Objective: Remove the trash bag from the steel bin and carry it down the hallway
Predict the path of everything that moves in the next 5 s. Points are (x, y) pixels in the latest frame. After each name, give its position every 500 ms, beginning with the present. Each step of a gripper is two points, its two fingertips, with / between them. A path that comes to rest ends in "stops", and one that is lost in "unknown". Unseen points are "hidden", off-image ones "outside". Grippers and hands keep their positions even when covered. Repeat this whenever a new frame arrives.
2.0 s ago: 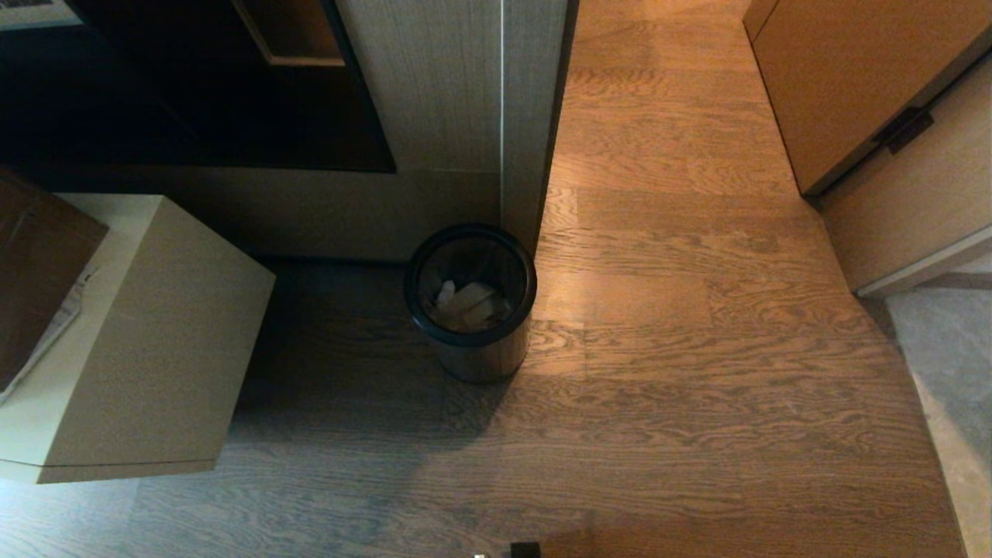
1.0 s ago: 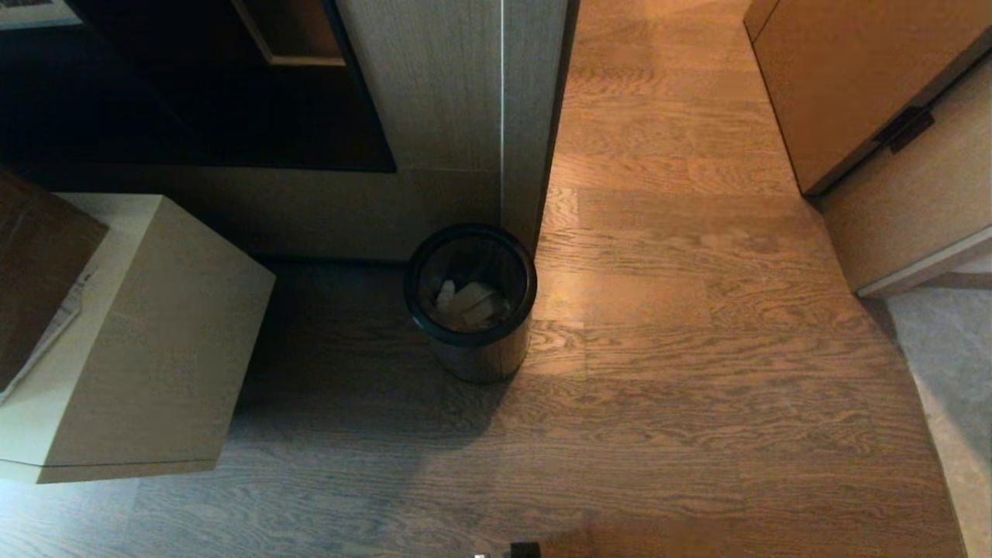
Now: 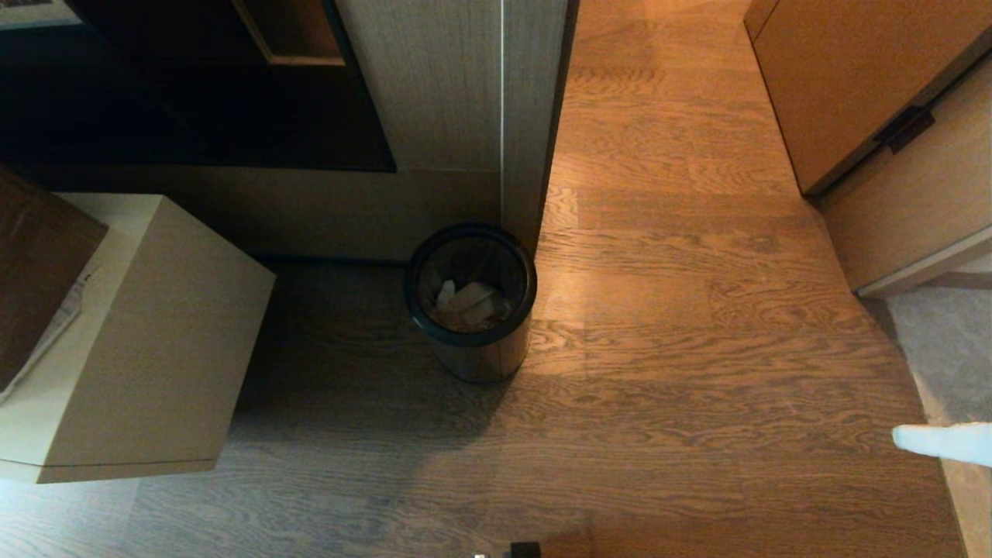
steel bin outer shell: (471, 302) (471, 302) (471, 302) (471, 302) (471, 302) (471, 302) (491, 302) (516, 302) (541, 302) stops
clear plastic trash bag: (471, 301) (471, 301) (471, 301) (471, 301) (471, 301) (471, 301) (491, 301) (515, 301) (539, 301) stops
robot's right gripper: (888, 429)/(890, 429) outside outside outside outside outside outside outside outside outside outside

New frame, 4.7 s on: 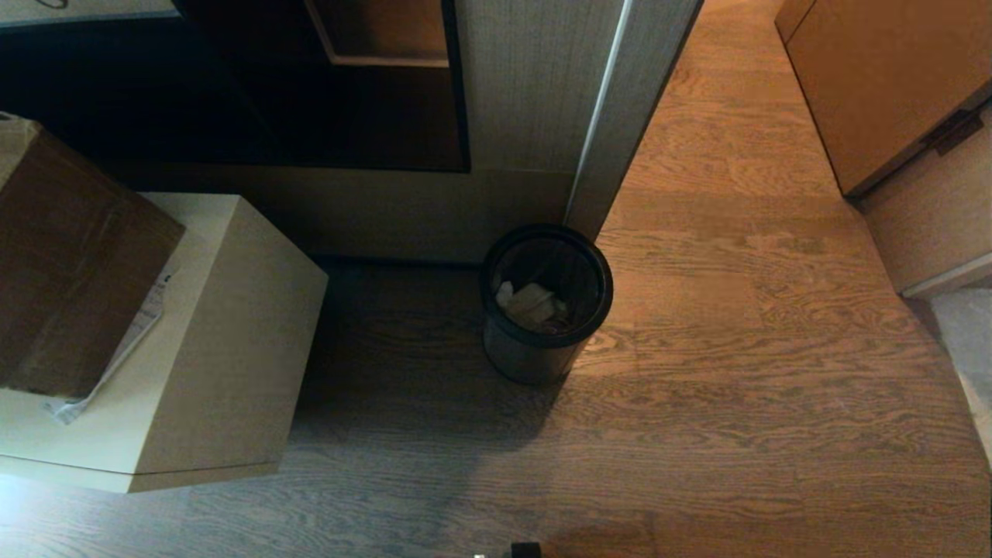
robot's right gripper: outside (786, 256)/(787, 256) (570, 348)/(588, 346) (525, 332)/(567, 312) (500, 340)/(546, 306) (480, 330)/(530, 296) (467, 336)/(517, 302) (457, 330)/(508, 296) (471, 323)/(497, 306) (480, 316)/(492, 308) (483, 306)/(495, 297)

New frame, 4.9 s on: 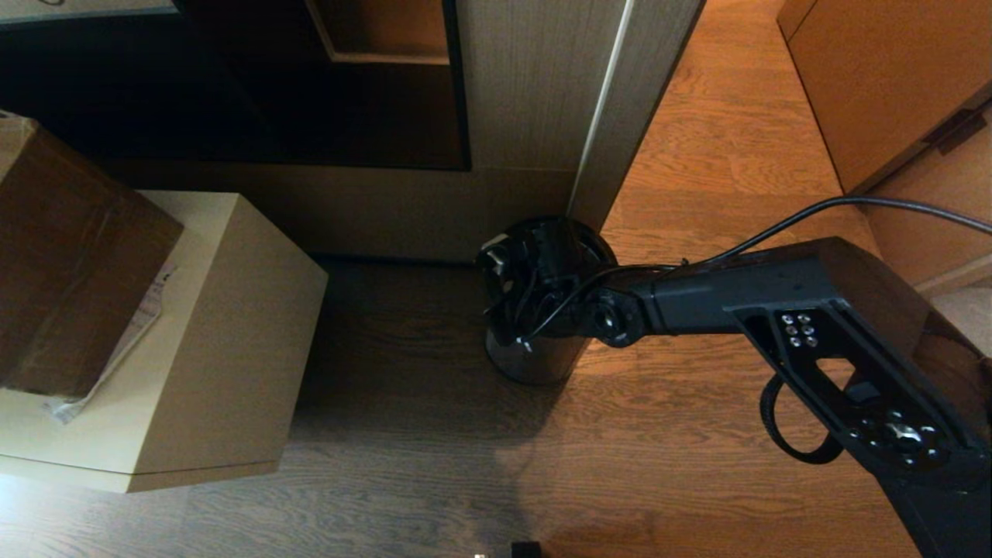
steel bin outer shell: (546, 299) (546, 294) (546, 289) (548, 287) (550, 283) (552, 280) (554, 277) (556, 271) (561, 263) (566, 254) (574, 246)
robot's right gripper: (483, 310)/(494, 301) (483, 297)/(495, 288) (485, 290)/(497, 281) (491, 294)/(502, 283) (494, 286)/(504, 274) (496, 280)/(506, 267) (504, 280)/(514, 267) (507, 272)/(518, 258) (512, 261)/(523, 246) (521, 249)/(532, 234) (531, 236)/(543, 221)

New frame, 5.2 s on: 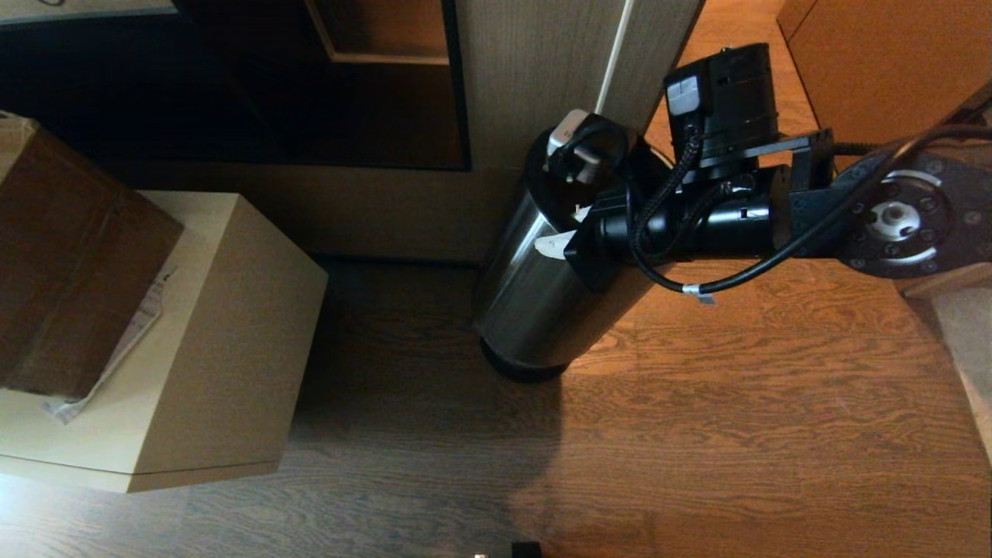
steel bin outer shell: (577, 243) (588, 234) (597, 226) (610, 215) (630, 207) (650, 199) (676, 189) (709, 193) (723, 213) (737, 233) (739, 247)
robot's right gripper: (538, 235)/(549, 219) (556, 231)/(567, 215) (572, 222)/(583, 204) (583, 207)/(595, 189) (603, 197)/(615, 179) (626, 188)/(638, 168) (653, 175)/(666, 156) (690, 172)/(703, 155) (733, 188)/(747, 174) (737, 192)/(751, 180) (715, 210)/(729, 204)

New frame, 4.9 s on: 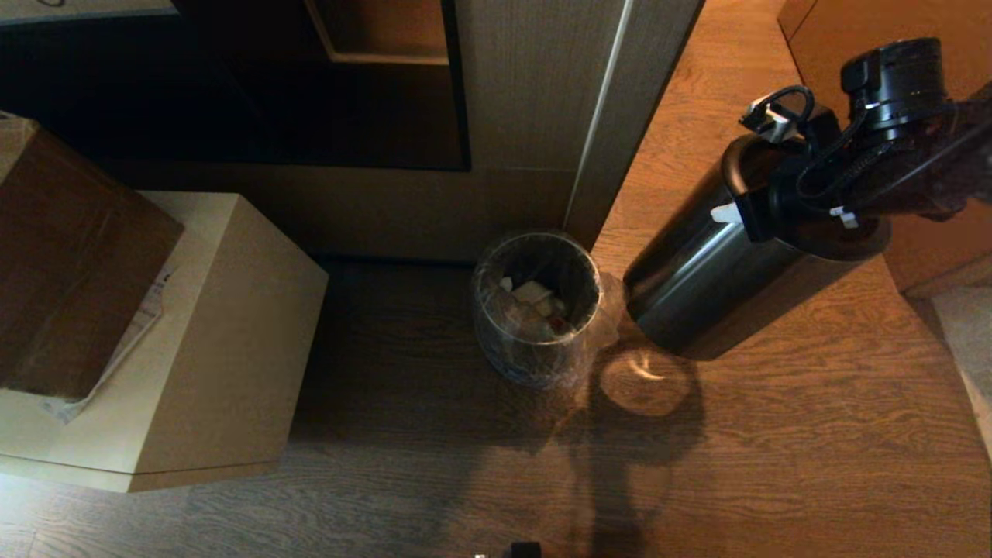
steel bin outer shell: (747, 248) (717, 244) (686, 239) (685, 244) (686, 248) stops
robot's right gripper: (723, 206)/(737, 198) (691, 203)/(704, 198) (670, 208)/(682, 203) (662, 221)/(674, 216) (664, 220)/(675, 215) (656, 228)/(675, 218) (646, 231)/(684, 213) (648, 232)/(683, 217) (665, 229)/(666, 229) (624, 287)/(625, 286) (535, 310)/(552, 297)

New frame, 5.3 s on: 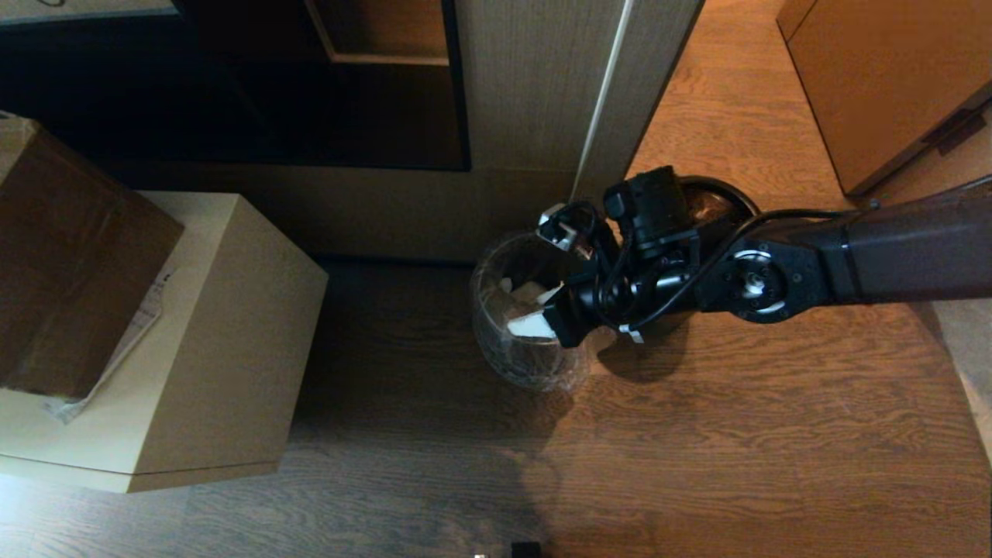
robot's right gripper: (506, 327)/(537, 298) (485, 335)/(521, 295) (489, 326)/(527, 286) (496, 331)/(533, 293) (506, 323)/(525, 303) (521, 316)/(522, 315) (544, 295)/(545, 294) (563, 276)/(564, 275) (571, 267)/(572, 266) (574, 261)/(575, 260) (571, 280)/(572, 279)

